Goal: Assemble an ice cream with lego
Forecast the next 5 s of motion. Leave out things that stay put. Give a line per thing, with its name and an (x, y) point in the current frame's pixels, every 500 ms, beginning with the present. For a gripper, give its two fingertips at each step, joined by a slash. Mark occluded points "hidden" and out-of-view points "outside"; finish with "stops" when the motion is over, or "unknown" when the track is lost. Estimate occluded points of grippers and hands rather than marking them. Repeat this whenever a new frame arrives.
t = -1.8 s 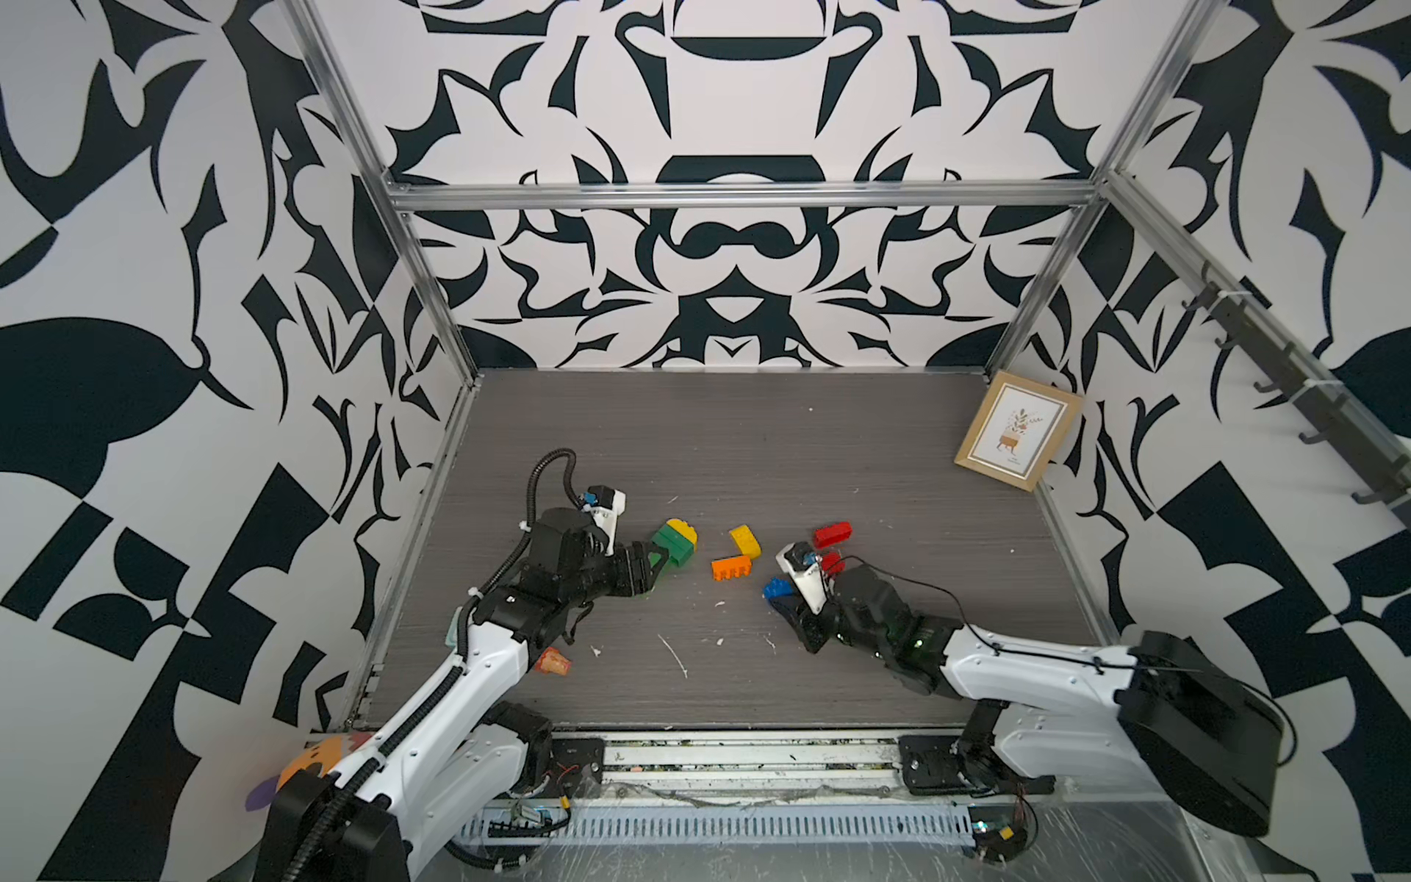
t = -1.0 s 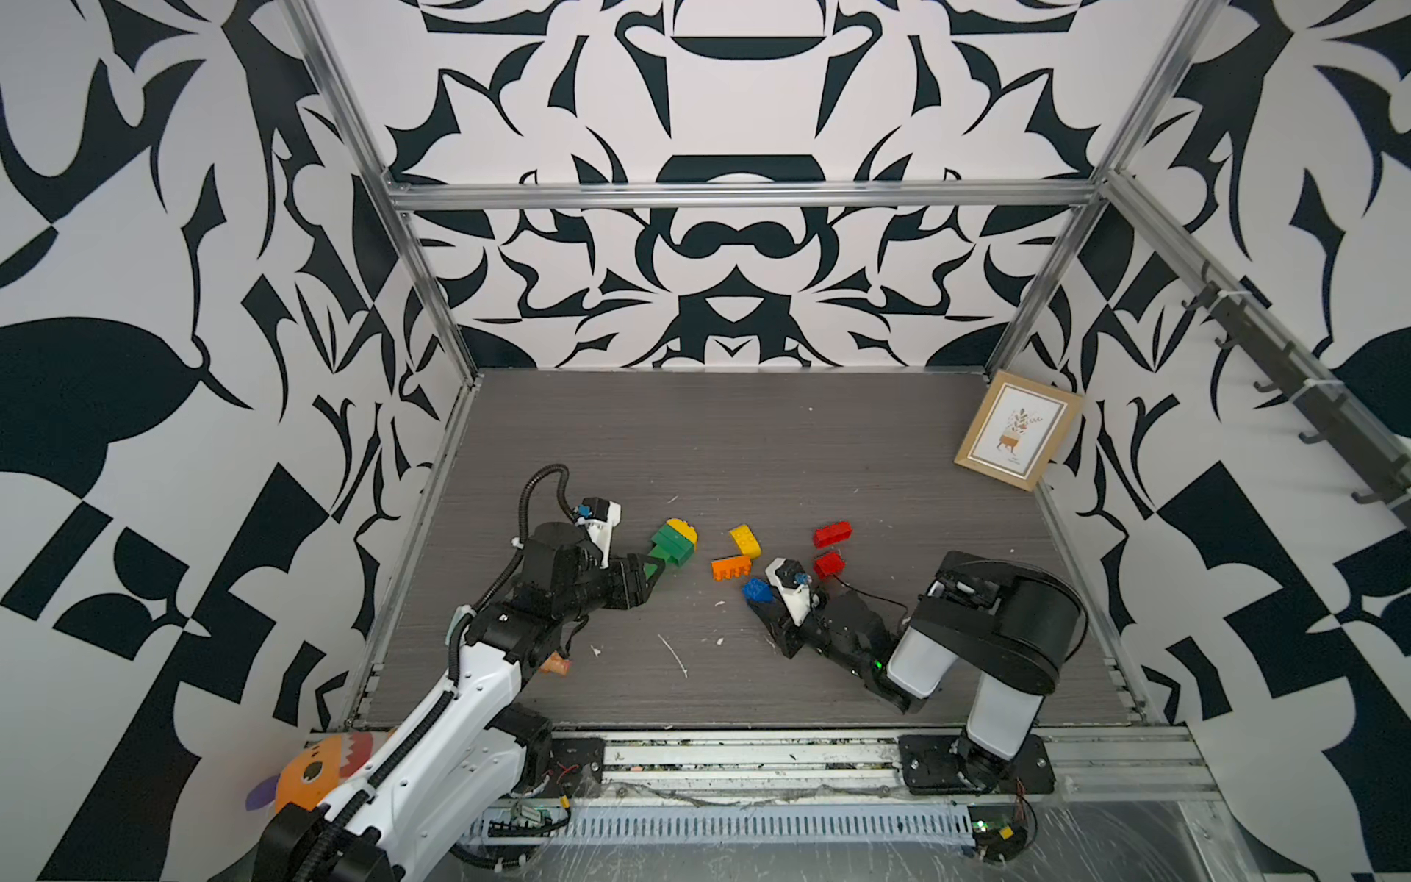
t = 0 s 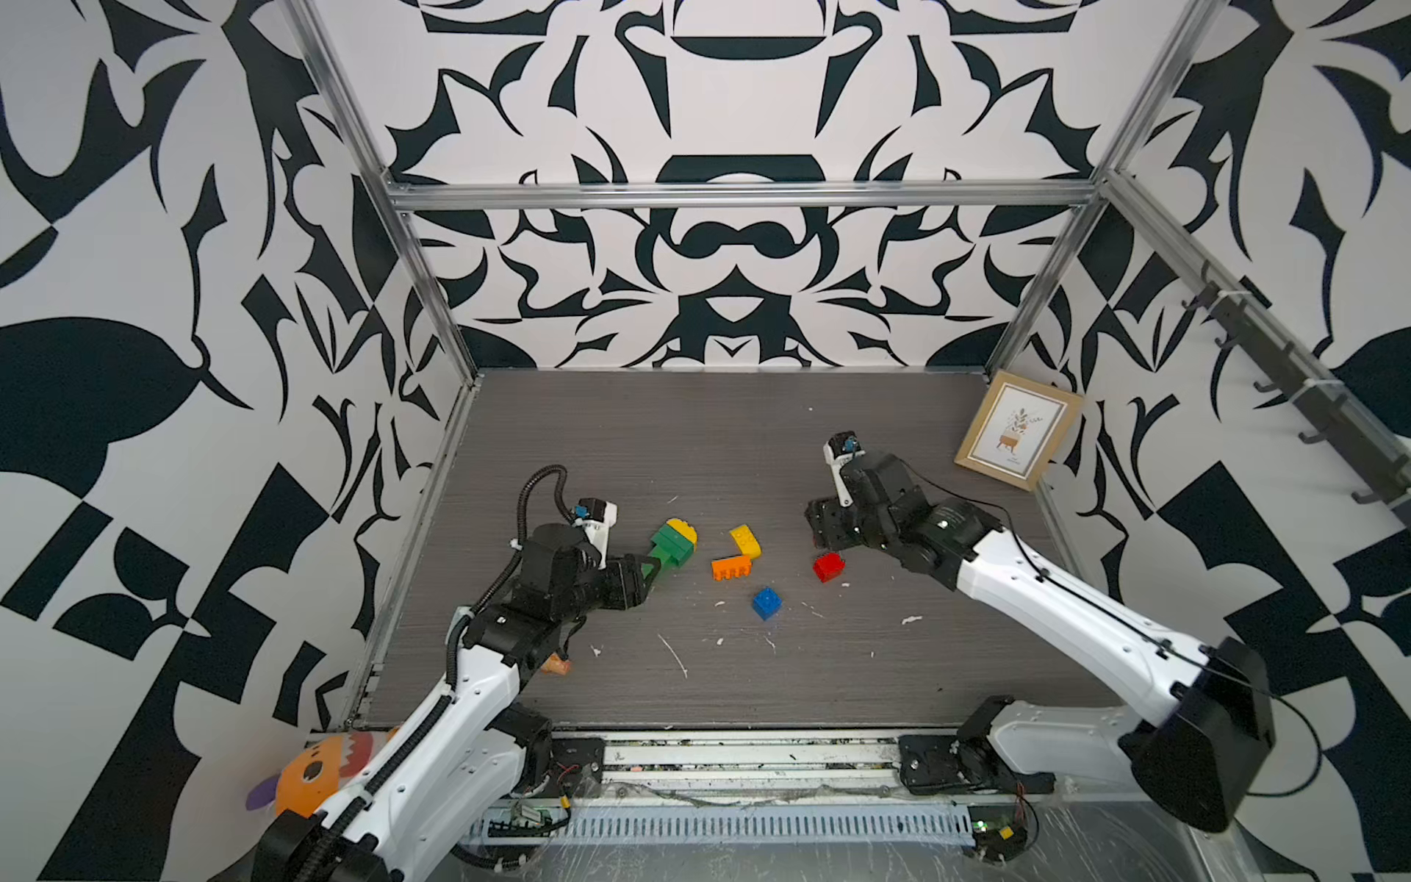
small red square brick: (829, 564) (825, 567) hidden (807, 560) (804, 563) (800, 574) (799, 577) (798, 581) hidden hidden hidden
robot's right gripper: (806, 515)/(846, 505) (817, 576)/(855, 572) (800, 579)/(837, 576) (788, 556)/(810, 552) (798, 561)/(813, 556) (787, 571)/(799, 563) (781, 570)/(796, 560) (784, 578)/(809, 563) (789, 554)/(821, 540) (783, 588)/(811, 567) (791, 585)/(803, 576)

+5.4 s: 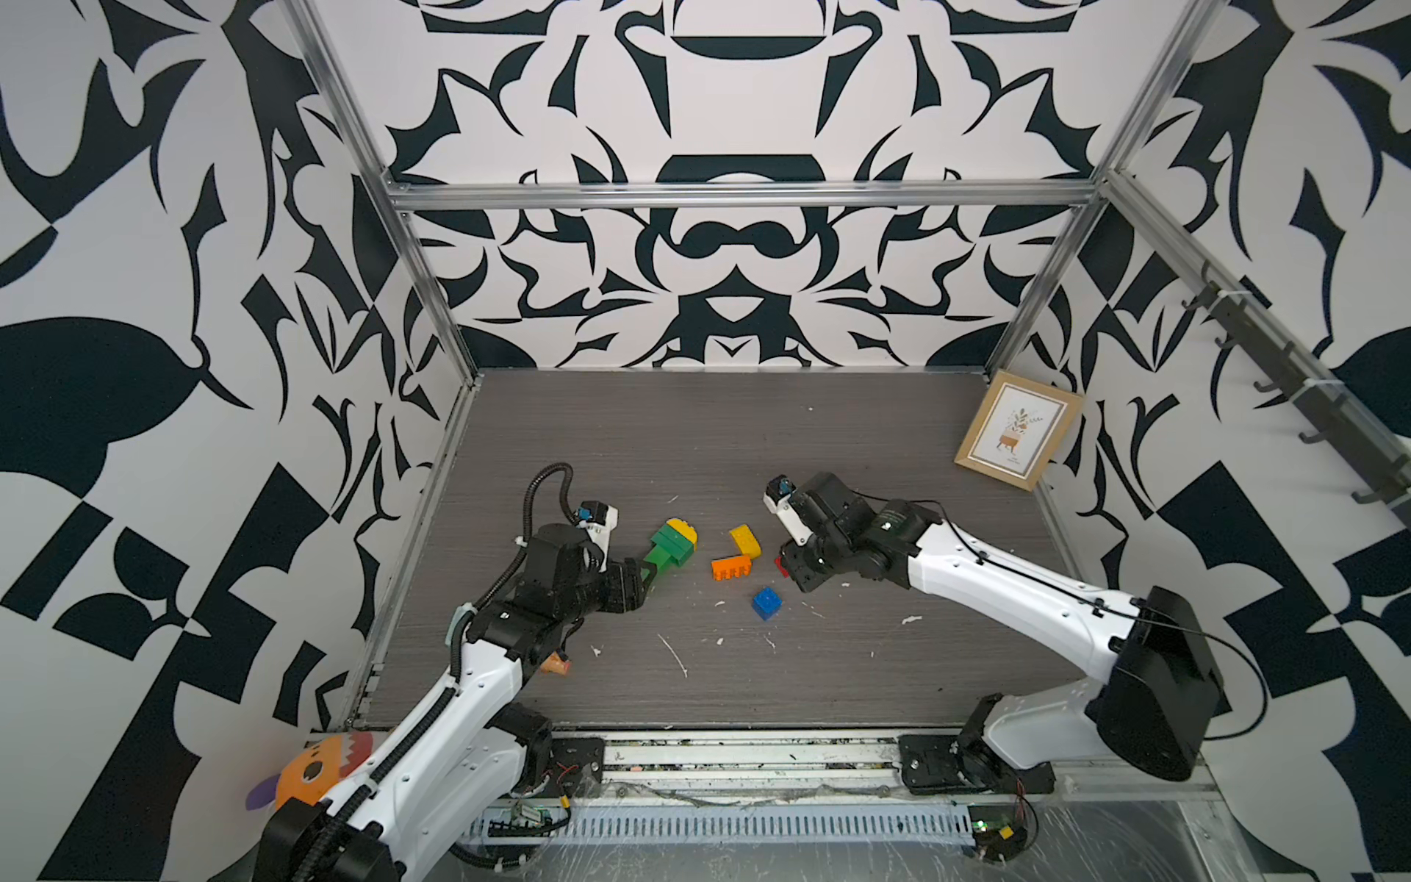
small red square brick: (787, 562) hidden hidden hidden hidden hidden hidden (765, 593) stops
robot's right gripper: (782, 564)/(796, 555) (764, 593)/(778, 583) (763, 597)/(776, 587) (759, 600)/(772, 589) (753, 603)/(766, 591) (753, 603)/(767, 593) (755, 596)/(770, 588) (756, 598)/(787, 581) (821, 512)/(853, 508) (808, 517)/(837, 515) (821, 554)/(853, 555)

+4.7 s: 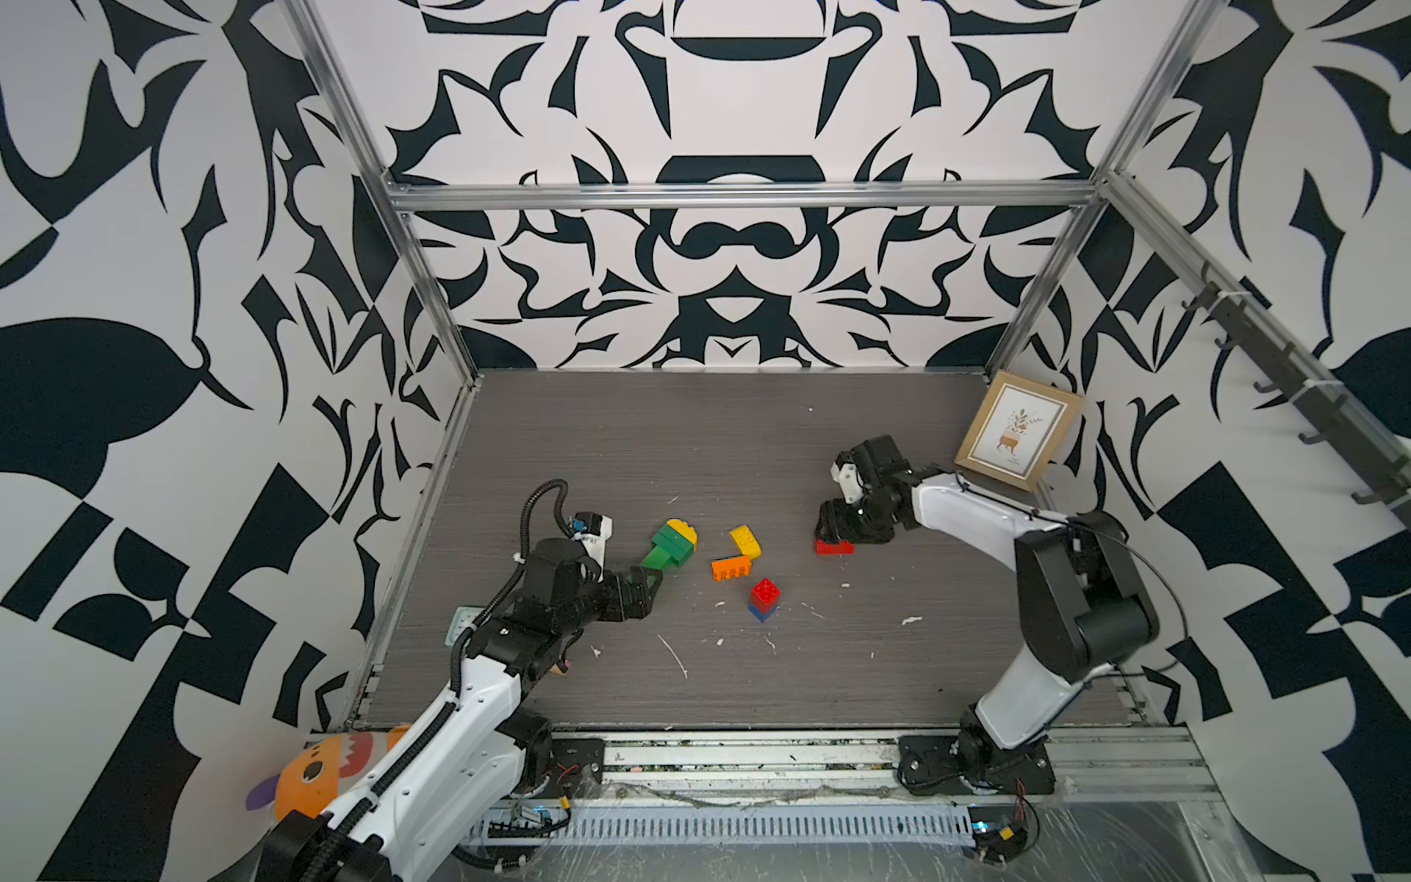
long red brick: (833, 545) (833, 558) hidden hidden (833, 587) (831, 587) (826, 586) (782, 583) (765, 588) stops
robot's right gripper: (817, 534)/(846, 534) (825, 557)/(860, 557) (802, 536)/(834, 536) (812, 580)/(844, 584) (821, 577)/(848, 571) (820, 584)/(844, 577) (820, 579)/(834, 575) (777, 573)/(789, 563) (767, 596)/(778, 584) stops

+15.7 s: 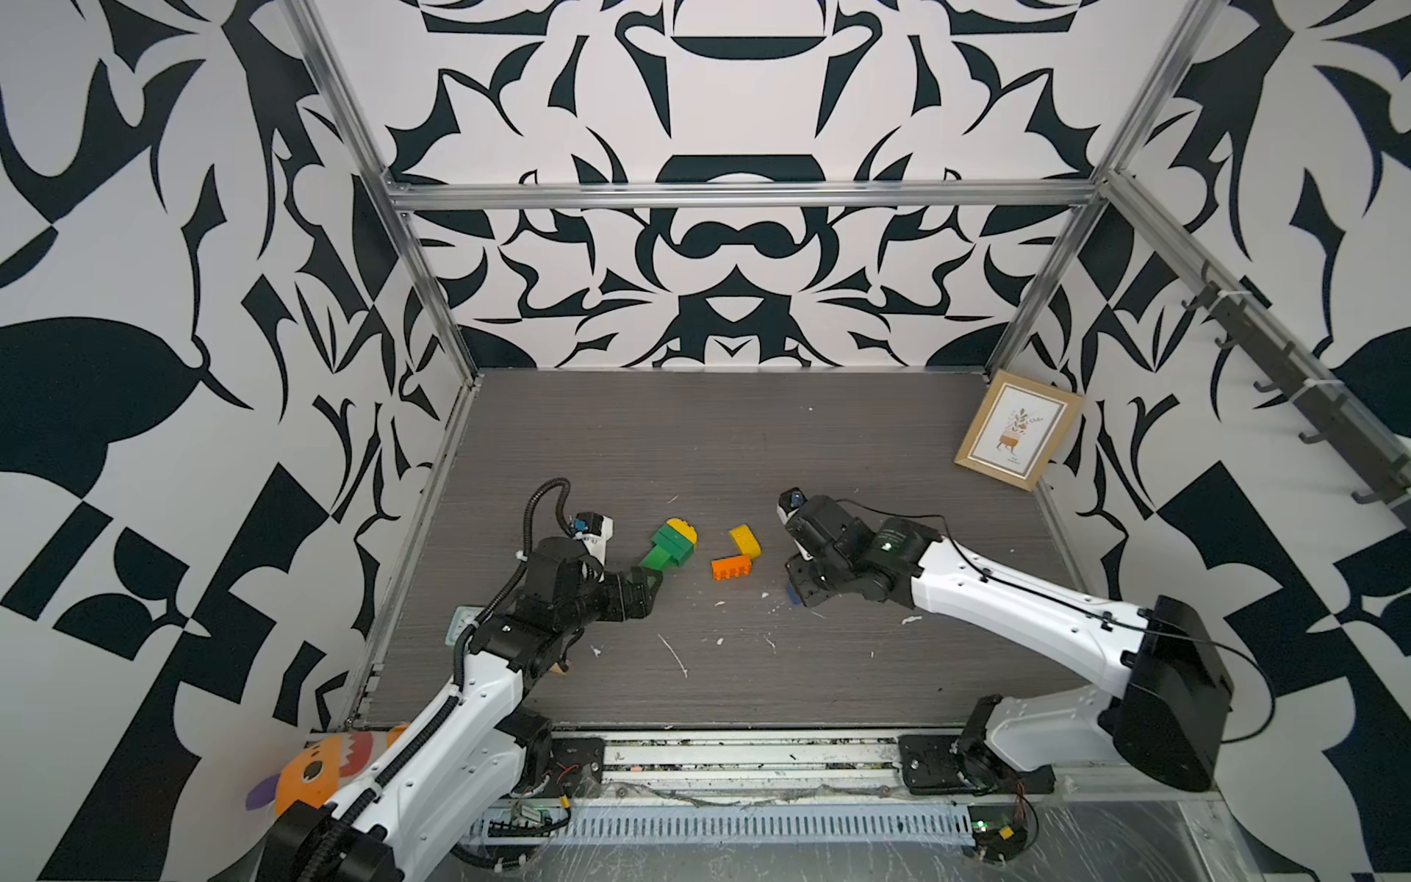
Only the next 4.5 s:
robot's right gripper: (796, 574)/(810, 566) (812, 577)/(833, 569) (787, 541)/(817, 528) (700, 572)/(724, 556) (696, 573)/(720, 554) (709, 589)/(732, 564) (724, 588)/(735, 571) (724, 604)/(741, 574) (728, 611)/(744, 584) (740, 610)/(749, 594)

